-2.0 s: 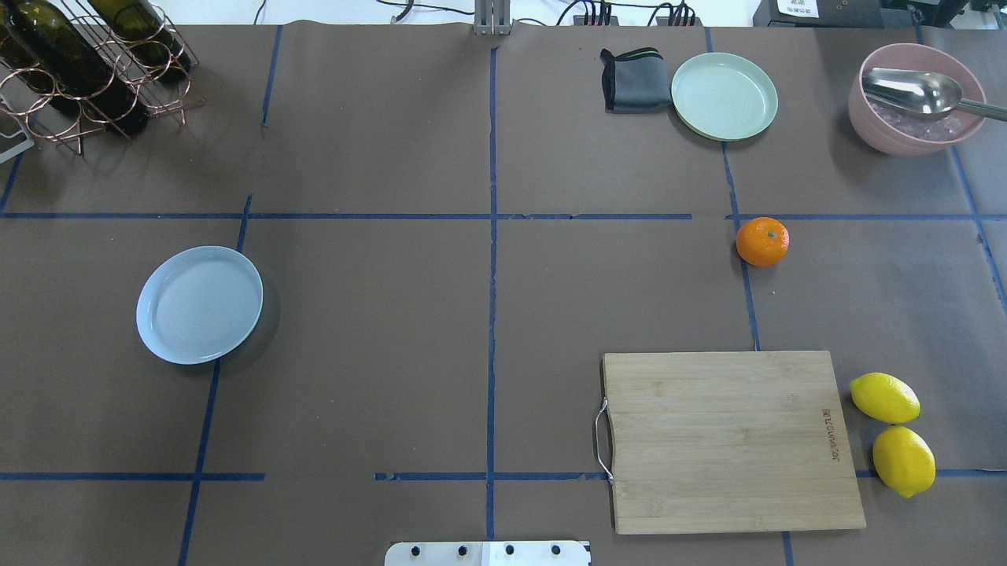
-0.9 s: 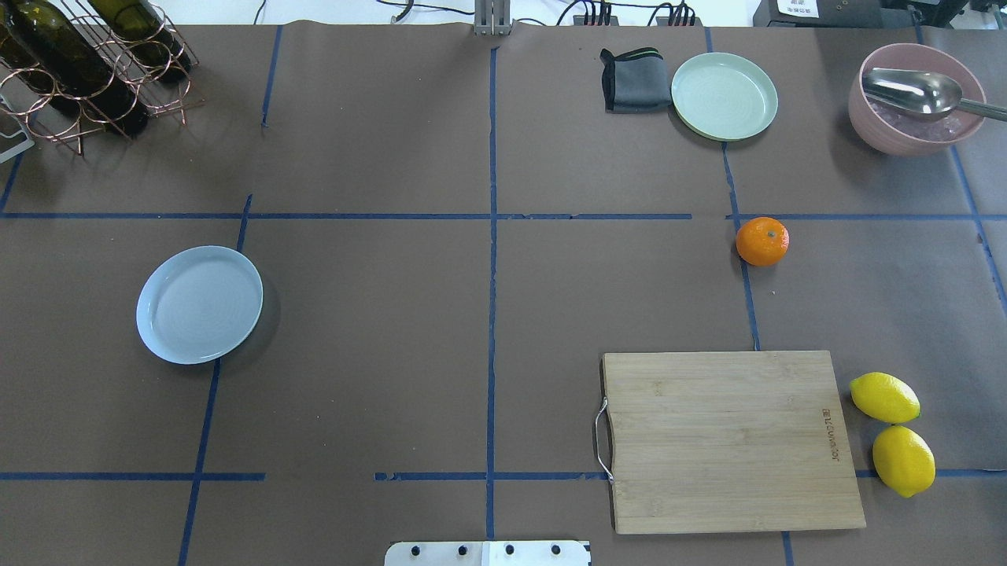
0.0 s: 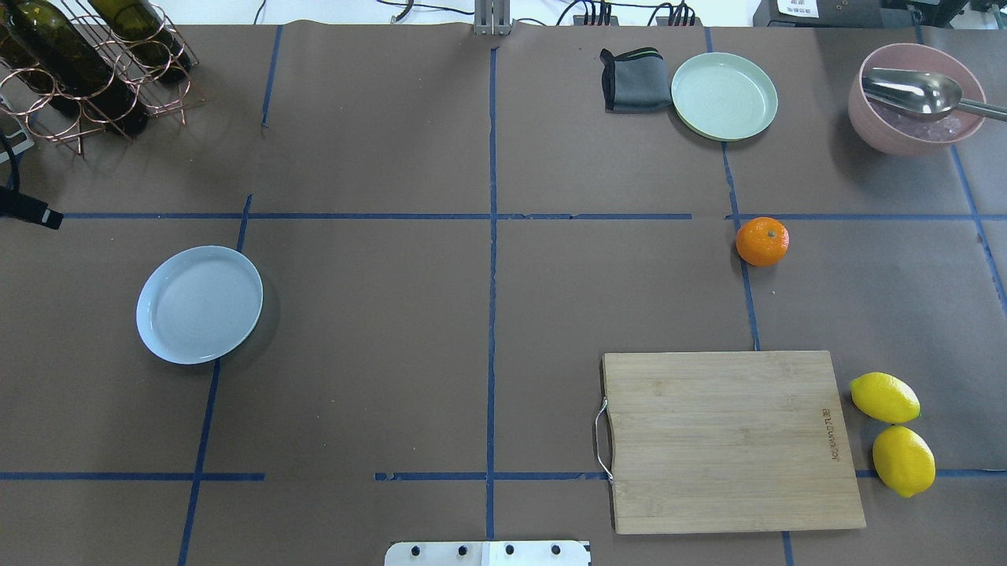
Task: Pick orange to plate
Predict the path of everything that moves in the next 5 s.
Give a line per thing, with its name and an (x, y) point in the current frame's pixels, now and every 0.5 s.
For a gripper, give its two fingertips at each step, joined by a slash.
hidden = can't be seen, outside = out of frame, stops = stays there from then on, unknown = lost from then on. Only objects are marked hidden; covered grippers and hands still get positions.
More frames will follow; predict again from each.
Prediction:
light blue plate: (200, 305) (200, 305) (200, 305) (205, 305) (218, 305) (345, 252) (468, 262) (487, 272) (493, 278) stops
robot's left gripper: (9, 208)/(62, 222) (80, 279)/(130, 283) (115, 308)/(155, 307) (135, 312)/(154, 311) (167, 303)/(169, 302) (280, 254)/(281, 253) (418, 272)/(419, 272) (438, 290)/(446, 288) (395, 269)/(439, 264) (255, 196)/(312, 210) outside/(46, 162)

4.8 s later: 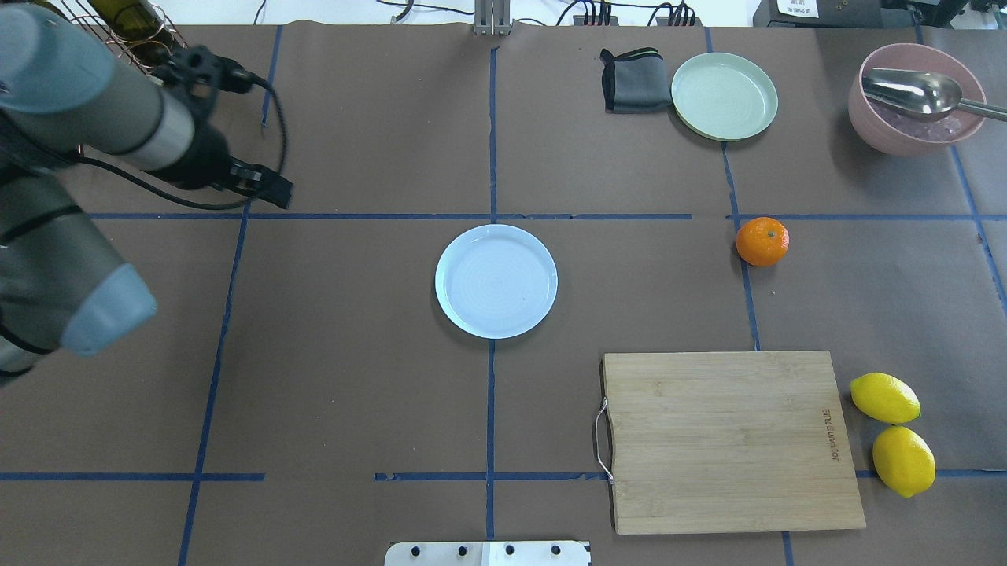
orange: (761, 241) (761, 241) (761, 241) (761, 241) (761, 241) (761, 241) (761, 241) (758, 239) (736, 234) (635, 226) (537, 246)
robot's left gripper: (105, 147)/(163, 174) outside outside outside outside outside stops
robot's right gripper: outside outside outside (920, 203)/(981, 195) (778, 201)/(836, 190) (738, 221)/(791, 211) (738, 240)/(791, 229) (737, 252)/(788, 240) (717, 240)/(758, 232) (610, 230)/(655, 229) (506, 247)/(553, 250)

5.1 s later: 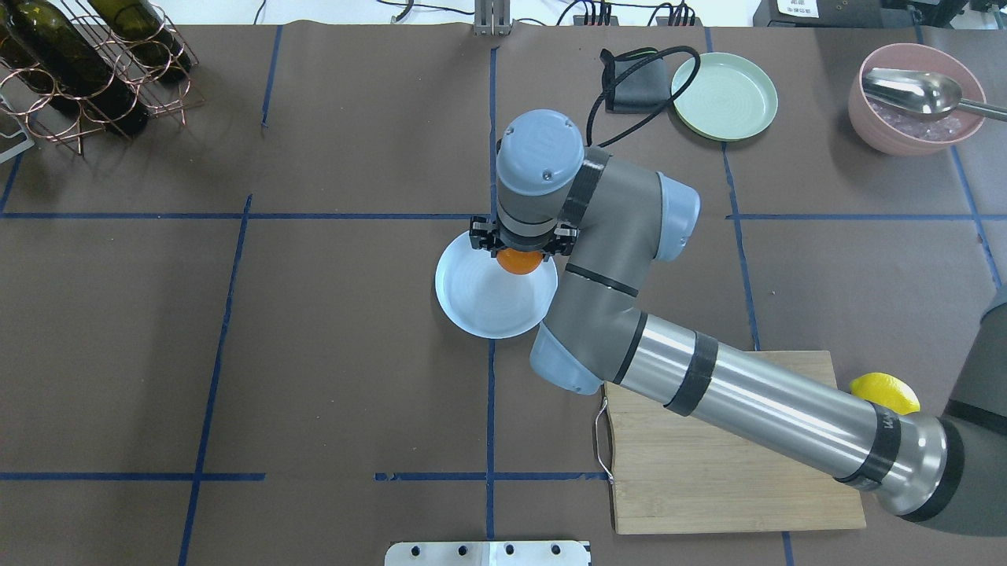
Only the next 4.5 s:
orange: (519, 250) (505, 269) stops
robot's right gripper: (497, 253)/(543, 256) (485, 276)/(529, 278) (479, 276)/(527, 279) (471, 257)/(528, 261) (573, 193)/(635, 191) (821, 147)/(879, 129) outside outside outside outside

